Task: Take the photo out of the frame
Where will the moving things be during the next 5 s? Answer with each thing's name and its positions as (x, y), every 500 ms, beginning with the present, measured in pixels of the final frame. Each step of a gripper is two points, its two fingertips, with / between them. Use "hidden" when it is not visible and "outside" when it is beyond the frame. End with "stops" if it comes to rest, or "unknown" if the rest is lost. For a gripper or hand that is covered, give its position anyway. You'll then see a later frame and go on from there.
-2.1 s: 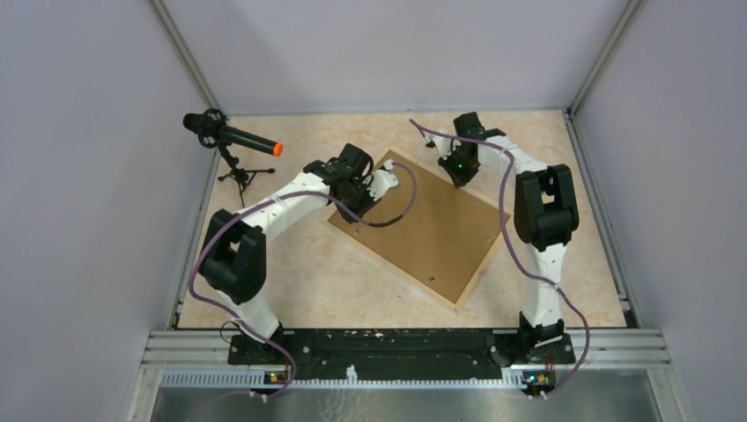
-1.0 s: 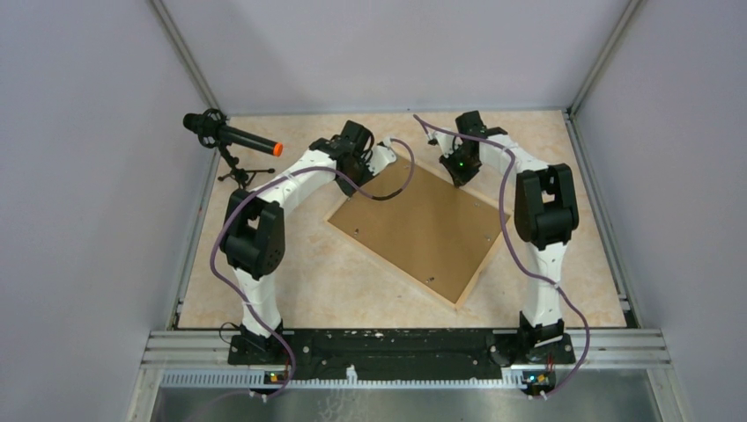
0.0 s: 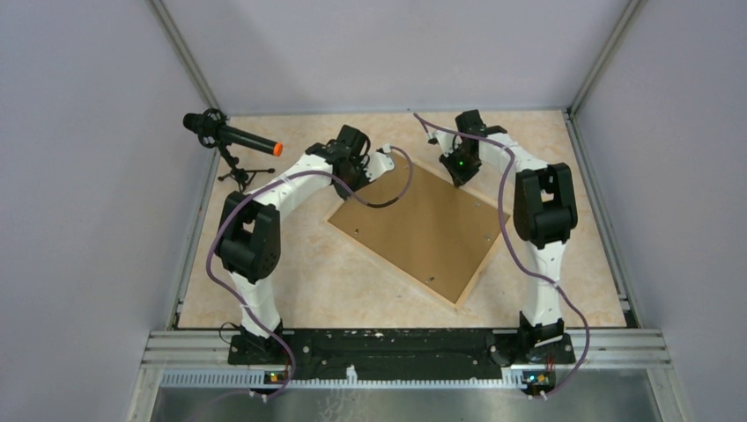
orange-handled screwdriver: hidden hidden hidden hidden hidden hidden (387, 194) (394, 202) (397, 178) (405, 130) (409, 95)
robot's left gripper: (347, 191)/(349, 194) (345, 196)/(347, 199) (349, 198)/(350, 201) (352, 198)/(353, 202) (359, 199)/(361, 202) (374, 200)/(376, 203) (387, 192)/(388, 196) (393, 201)/(393, 206) (390, 188)/(393, 207) (376, 123)/(395, 143) (394, 105)/(407, 109)
robot's right gripper: (456, 185)/(458, 184) (456, 185)/(458, 184) (457, 185)/(458, 184) (456, 185)/(458, 184) (455, 185)/(458, 184) (447, 181)/(459, 173) (421, 188)/(428, 178) (407, 214)/(408, 207) (405, 213)/(405, 212) (416, 156)/(417, 156) (414, 129)/(414, 129)

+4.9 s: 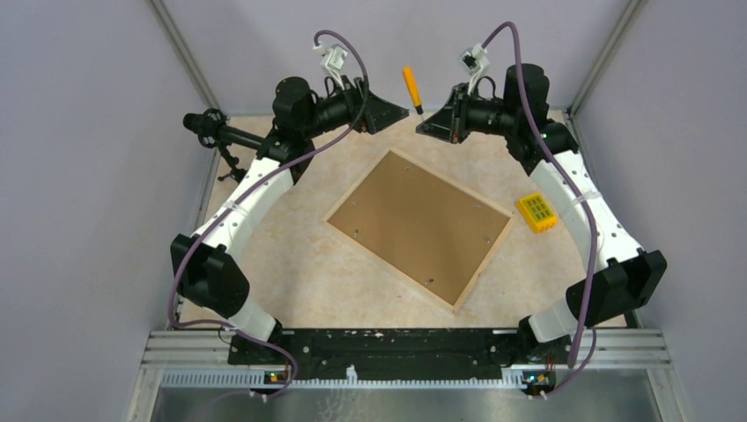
orange-handled screwdriver: (413, 93) (400, 100) (385, 129) (372, 159) hidden hidden hidden hidden hidden (259, 200) (259, 200)
robot's left gripper: (392, 106)/(407, 110) (400, 98)/(406, 102) (404, 114)/(404, 114) (346, 188)/(347, 189) (282, 215)/(283, 216) (267, 211)/(268, 212) (260, 202)/(268, 212) (267, 206)/(277, 218) (332, 215)/(333, 236) (376, 252)/(369, 267) (379, 257)/(375, 264)
robot's right gripper: (416, 128)/(416, 128) (403, 137)/(403, 137) (402, 143)/(412, 136) (436, 176)/(454, 167) (443, 181)/(462, 172) (449, 188)/(468, 179) (455, 189)/(473, 180) (454, 191)/(472, 183) (471, 182)/(490, 177) (497, 183)/(515, 183) (496, 186)/(514, 187)

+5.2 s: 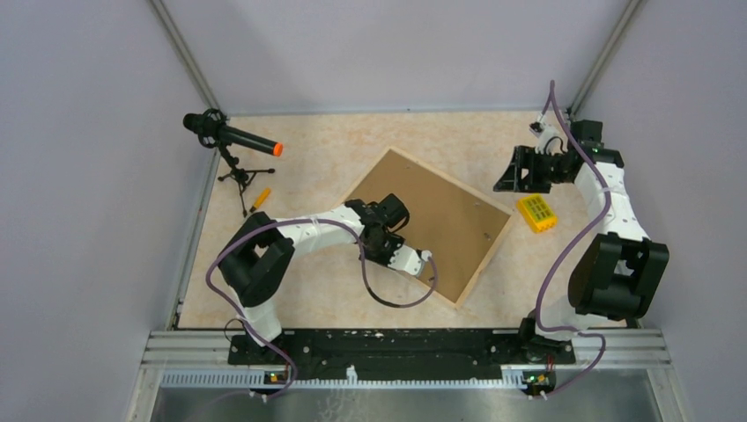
white wooden picture frame: (421, 222) (405, 203) (396, 193) (403, 201) (405, 199) (417, 183) (442, 154) (464, 96) (415, 111) (402, 160) (404, 185)
printed colour photo: hidden hidden hidden hidden hidden hidden hidden hidden hidden (407, 169) (409, 184)
robot's left gripper: (378, 259)/(378, 259) (376, 240)/(376, 240) (384, 234)/(384, 234) (389, 242)/(389, 242) (393, 241)/(393, 241) (402, 207)/(401, 237) (385, 134)/(400, 168) (366, 109)/(390, 139) (320, 74)/(355, 95) (303, 74)/(340, 91) (310, 89)/(344, 107)
robot's right gripper: (495, 188)/(513, 189) (489, 205)/(505, 210) (474, 216)/(486, 230) (460, 216)/(463, 232) (457, 221)/(458, 225) (467, 199)/(468, 202) (488, 168)/(491, 170) (502, 117)/(507, 115) (469, 138)/(473, 132) (448, 188)/(449, 182) (442, 220)/(443, 214)

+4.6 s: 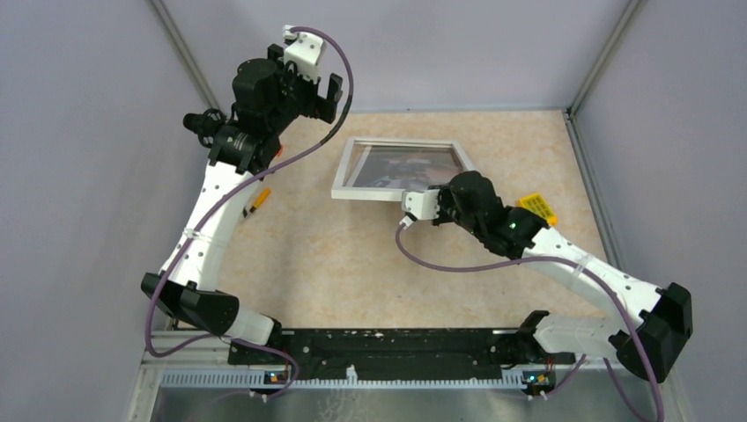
white wooden picture frame: (403, 169) (405, 189) (405, 201) (404, 210) (405, 210) (405, 210) (408, 210) (417, 211) (408, 214) (398, 217) (398, 217)
printed colour photo: (407, 169) (409, 187) (409, 200) (409, 208) (409, 209) (409, 209) (410, 209) (416, 211) (408, 215) (400, 218) (400, 218)
robot's left gripper: (303, 73)/(340, 91) (312, 95)/(345, 114) (317, 131)/(347, 150) (324, 154)/(348, 178) (332, 193)/(353, 212) (335, 200)/(360, 209) (353, 184)/(374, 192) (369, 176)/(384, 186) (370, 175)/(386, 187) (368, 173)/(383, 187) (363, 161)/(379, 178)
robot's right gripper: (448, 190)/(449, 183) (441, 225)/(442, 219) (439, 256)/(439, 248) (438, 293)/(435, 258) (443, 209)/(462, 187) (459, 210)/(481, 205) (477, 214)/(500, 213) (473, 238)/(493, 241) (441, 260)/(459, 261) (427, 285)/(441, 277) (452, 213)/(467, 204)

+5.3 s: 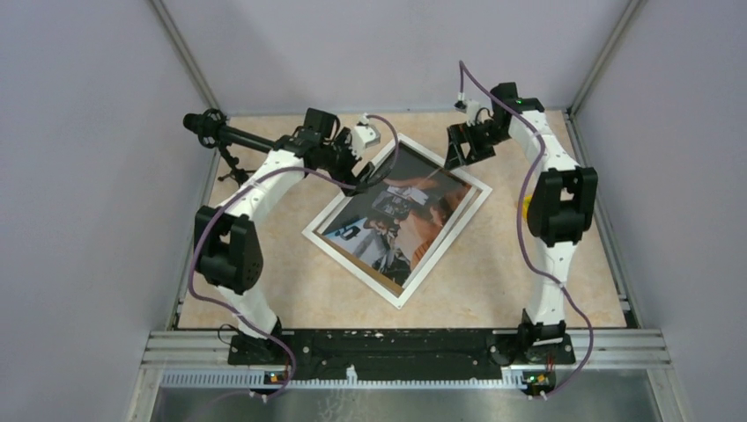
white wooden picture frame: (398, 217) (398, 217) (397, 225) (395, 236) (393, 245) (392, 247) (405, 242) (413, 228) (414, 223) (409, 220) (399, 214)
printed colour photo: (400, 218) (400, 218) (399, 227) (397, 238) (395, 248) (394, 249) (406, 244) (413, 231) (413, 225) (410, 223) (404, 217)
robot's left gripper: (352, 167)/(367, 190) (329, 226)/(339, 254) (321, 243)/(329, 271) (319, 247)/(326, 274) (328, 216)/(335, 242) (293, 228)/(301, 256) (303, 237)/(311, 261) (326, 179)/(337, 200) (333, 192)/(340, 219) (365, 236)/(363, 263) (367, 250)/(366, 268)
robot's right gripper: (445, 170)/(465, 164) (440, 176)/(460, 172) (446, 193)/(464, 188) (461, 224)/(477, 223) (466, 253)/(481, 256) (475, 241)/(493, 244) (475, 237)/(493, 240) (476, 245)/(494, 251) (474, 245)/(492, 253) (468, 227)/(487, 233) (458, 216)/(478, 218)

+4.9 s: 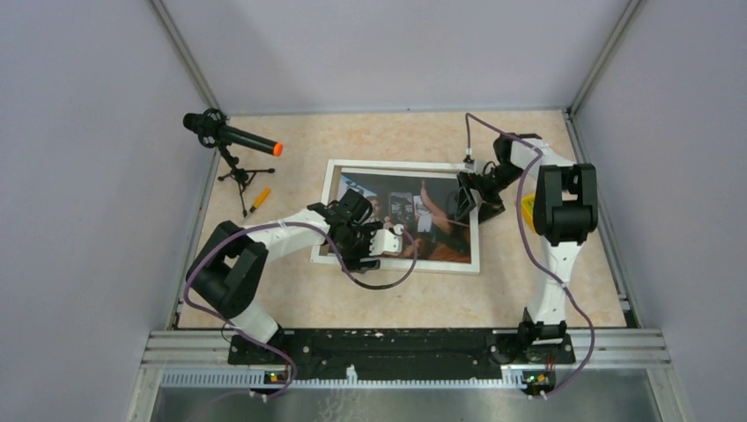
white wooden picture frame: (399, 216) (400, 210) (401, 204) (403, 198) (404, 194) (404, 193) (404, 192) (404, 190) (403, 181) (402, 173) (402, 173)
robot's left gripper: (366, 249)/(364, 273) (370, 254)/(370, 259) (370, 249)/(370, 255) (372, 240)/(372, 245) (373, 224)/(373, 243) (392, 221)/(393, 248) (400, 223)/(403, 251) (401, 217)/(404, 243) (400, 205)/(403, 230) (396, 196)/(402, 223) (361, 221)/(371, 243)
robot's right gripper: (457, 220)/(476, 223) (474, 205)/(495, 206) (474, 203)/(495, 204) (474, 207)/(495, 207) (475, 209)/(497, 209) (475, 212)/(497, 213) (476, 212)/(498, 214) (477, 212)/(499, 214) (477, 213)/(499, 214) (477, 223)/(498, 225) (474, 241)/(493, 245)

